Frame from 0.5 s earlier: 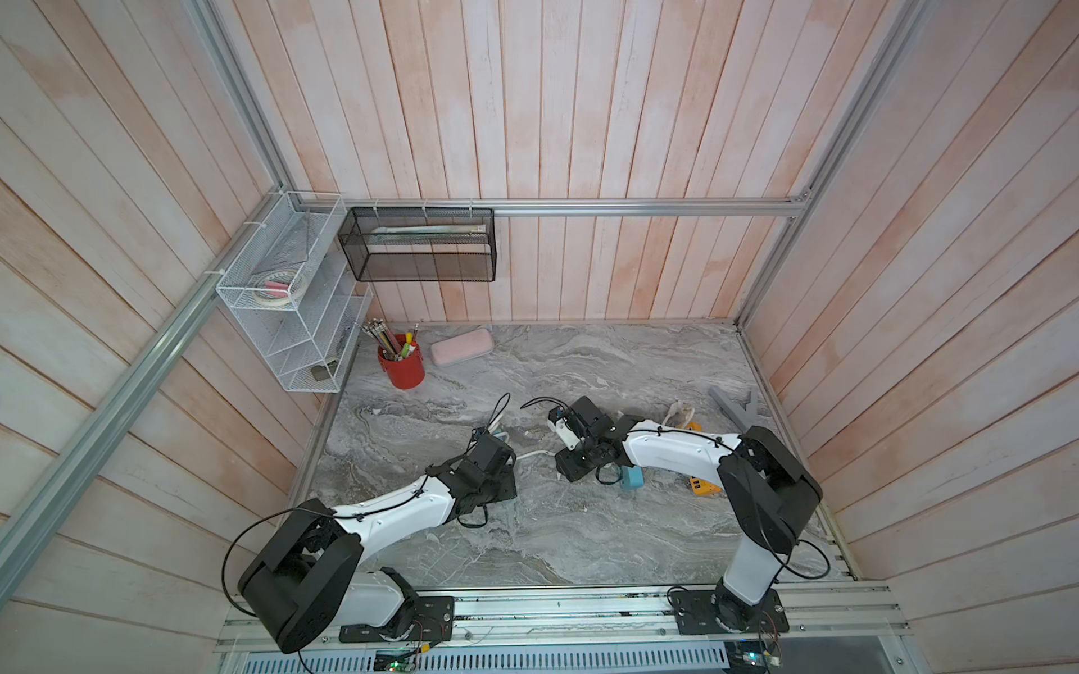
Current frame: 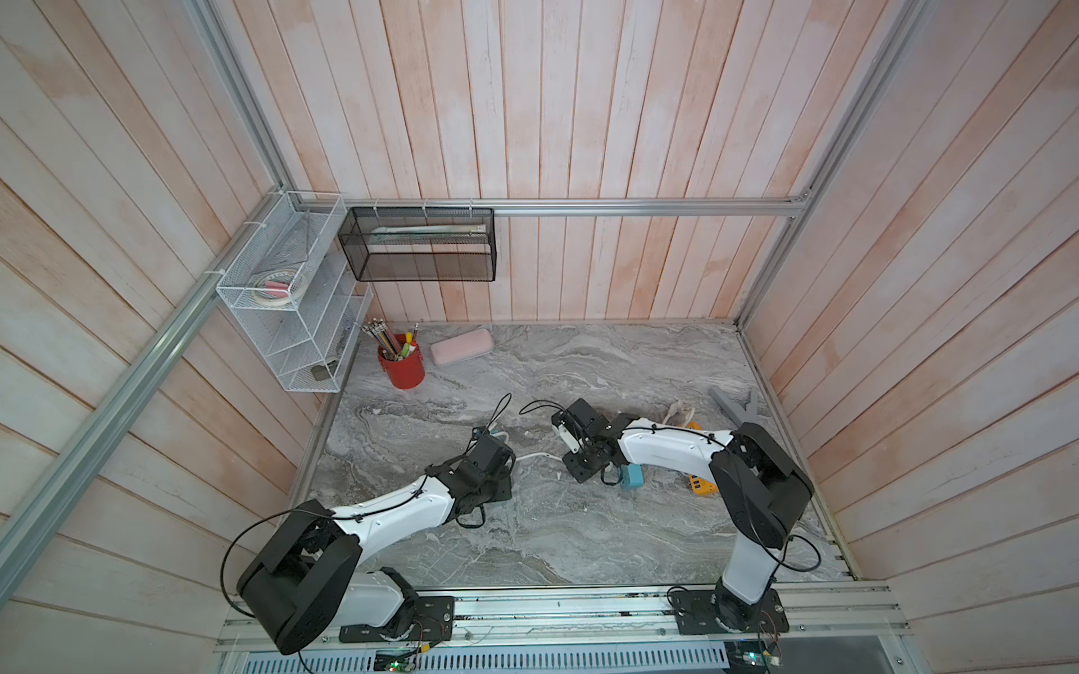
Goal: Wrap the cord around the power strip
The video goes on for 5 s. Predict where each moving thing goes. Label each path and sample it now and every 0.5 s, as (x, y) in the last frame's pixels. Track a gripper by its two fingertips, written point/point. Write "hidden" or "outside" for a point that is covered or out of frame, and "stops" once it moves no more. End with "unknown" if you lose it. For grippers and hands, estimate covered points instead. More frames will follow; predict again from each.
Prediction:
blue power strip with white cord: (499, 460) (511, 460) (524, 460) (520, 457) (504, 452) (504, 452) (508, 456) (517, 465) (519, 465) (515, 467) (506, 470)
robot's left gripper: (488, 483)/(507, 481) (487, 480)/(501, 480) (496, 475)/(509, 478) (512, 474)/(523, 479) (493, 470)/(505, 473) (493, 470)/(505, 473) (493, 470)/(505, 473) (514, 474)/(524, 478) (515, 473)/(525, 474) (512, 476)/(522, 476) (506, 481)/(521, 479)
robot's right gripper: (573, 470)/(584, 461) (564, 480)/(564, 479) (546, 453)/(547, 452) (548, 402)/(549, 402) (564, 472)/(579, 456) (569, 487)/(581, 473) (564, 484)/(566, 480) (549, 422)/(551, 417) (516, 412)/(519, 408) (499, 414)/(503, 414) (496, 415)/(499, 416)

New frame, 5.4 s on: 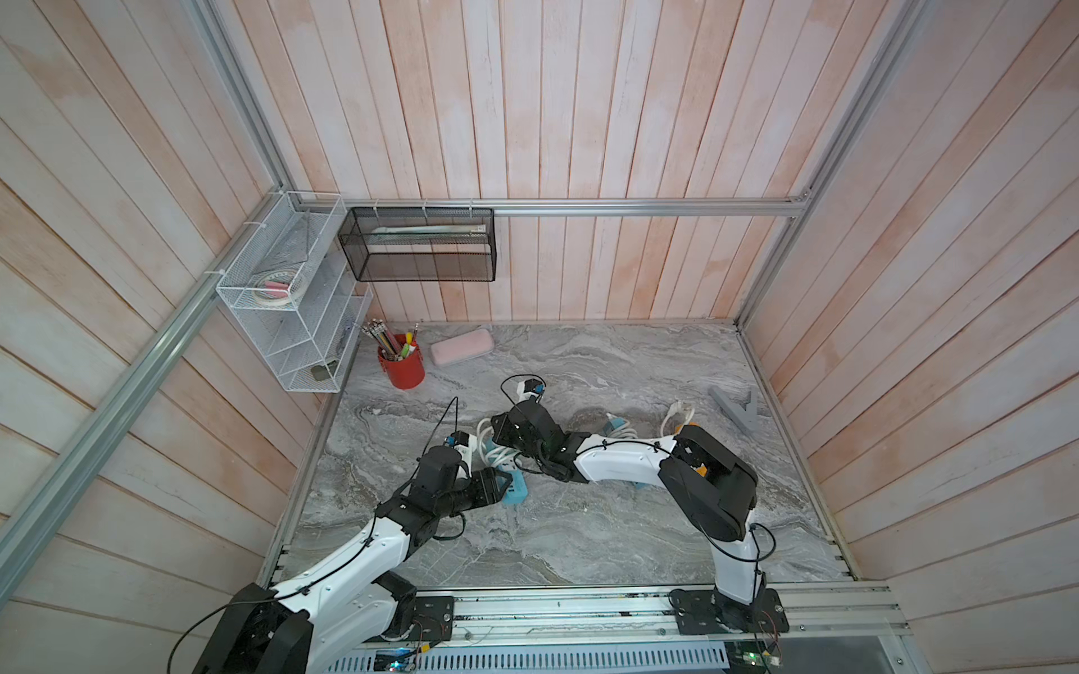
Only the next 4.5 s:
robot's left gripper: (492, 483)/(511, 478) (469, 478)/(489, 469) (456, 481)/(474, 469) (461, 476)/(477, 466) (472, 457)/(488, 449) (462, 431)/(483, 424) (439, 423)/(465, 417) (390, 404)/(431, 397) (364, 436)/(405, 423) (380, 414)/(422, 406)
robot's right gripper: (493, 420)/(497, 421) (486, 425)/(490, 426) (479, 441)/(489, 443) (491, 441)/(518, 435) (496, 489)/(519, 474) (506, 456)/(533, 445) (589, 403)/(622, 396) (708, 391)/(749, 402) (712, 427)/(750, 437) (694, 423)/(732, 427)

